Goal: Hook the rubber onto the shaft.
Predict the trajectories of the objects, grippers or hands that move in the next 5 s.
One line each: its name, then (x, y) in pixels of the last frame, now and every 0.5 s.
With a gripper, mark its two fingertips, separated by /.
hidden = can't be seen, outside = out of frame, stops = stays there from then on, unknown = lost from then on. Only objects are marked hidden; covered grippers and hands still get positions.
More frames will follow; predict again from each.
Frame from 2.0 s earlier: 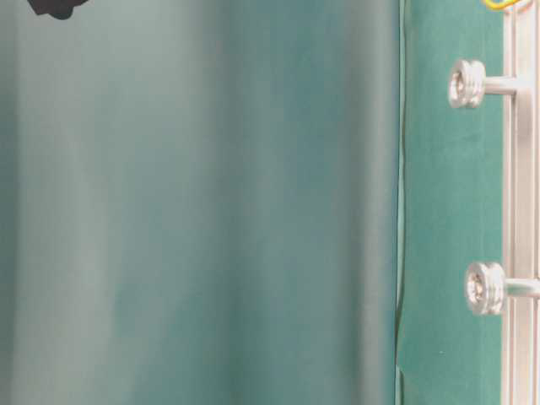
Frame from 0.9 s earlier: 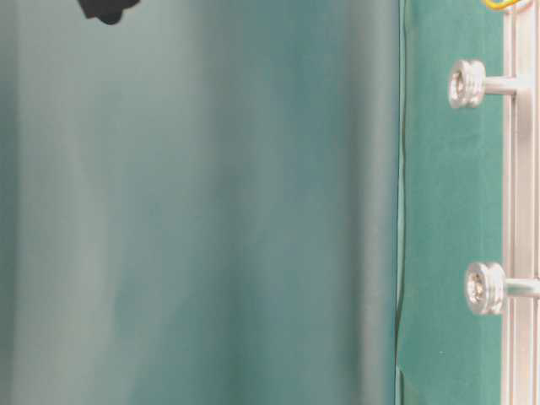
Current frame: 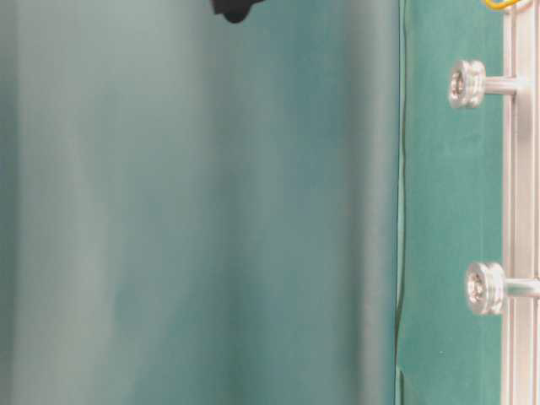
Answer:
orange rubber band: (501, 3) (501, 3) (501, 3) (501, 3) (510, 4) (512, 4) (507, 4) (472, 10) (356, 13) (337, 13) (332, 26)

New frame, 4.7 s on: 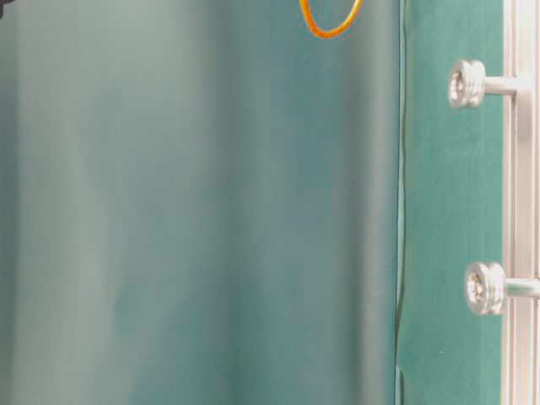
orange rubber band: (330, 13) (334, 36) (338, 58) (348, 76) (383, 77) (419, 77) (428, 79) (431, 80) (434, 81) (440, 67) (443, 62)
black robot gripper: outside outside outside (345, 18)/(342, 37) (387, 18)/(384, 36) (430, 17)/(427, 36) (441, 15)/(437, 34) (443, 13)/(439, 31) (445, 10)/(441, 29) (455, 4)/(452, 13) (460, 15)/(458, 19)

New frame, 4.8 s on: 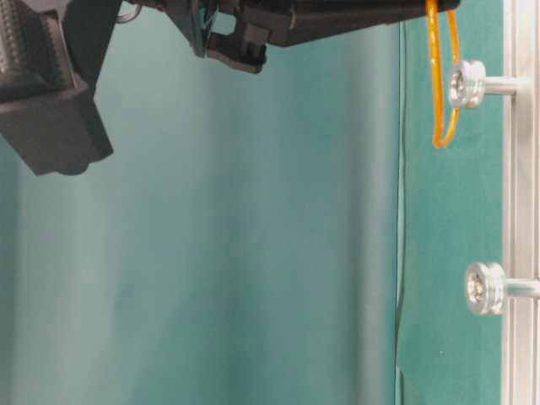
orange rubber band: (444, 59) (441, 67) (439, 74) (441, 61) (440, 59) (429, 110) (425, 128) (428, 148) (431, 167) (438, 173) (445, 179)
black robot gripper: (460, 0)/(458, 3) (460, 36)/(457, 42) (460, 73)/(456, 80) (460, 54)/(456, 64) (456, 59)/(451, 71) (430, 163)/(432, 155) (408, 230)/(410, 220) (411, 261)/(413, 251) (417, 292)/(418, 281) (431, 300)/(433, 290) (447, 314)/(449, 303)

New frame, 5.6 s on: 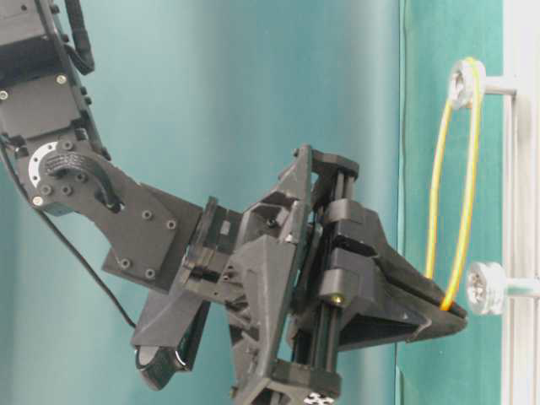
orange rubber band: (453, 185) (459, 188) (463, 190) (470, 192) (475, 194) (480, 194) (483, 192) (489, 188) (484, 186) stops
black robot gripper: (465, 324)/(467, 314) (479, 330)/(480, 319) (486, 333)/(487, 323) (499, 339)/(499, 329) (509, 342)/(509, 332) (519, 343)/(519, 332) (528, 340)/(527, 330) (538, 318)/(538, 308) (535, 255)/(534, 245) (535, 246)/(529, 216) (538, 255)/(524, 198)

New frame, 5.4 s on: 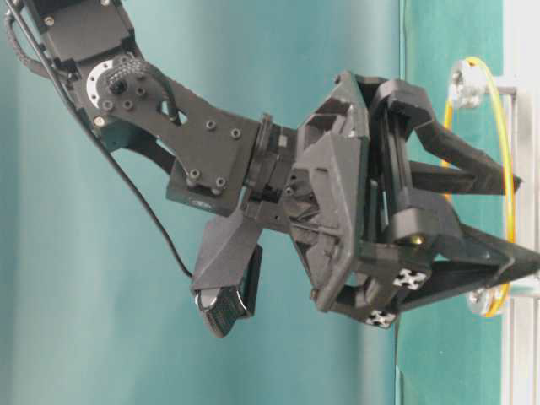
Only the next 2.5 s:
black robot gripper: (538, 263)/(520, 183) (441, 241)/(436, 166) (342, 218)/(353, 150) (279, 196)/(296, 141) (269, 175)/(277, 145) (259, 153)/(259, 148)

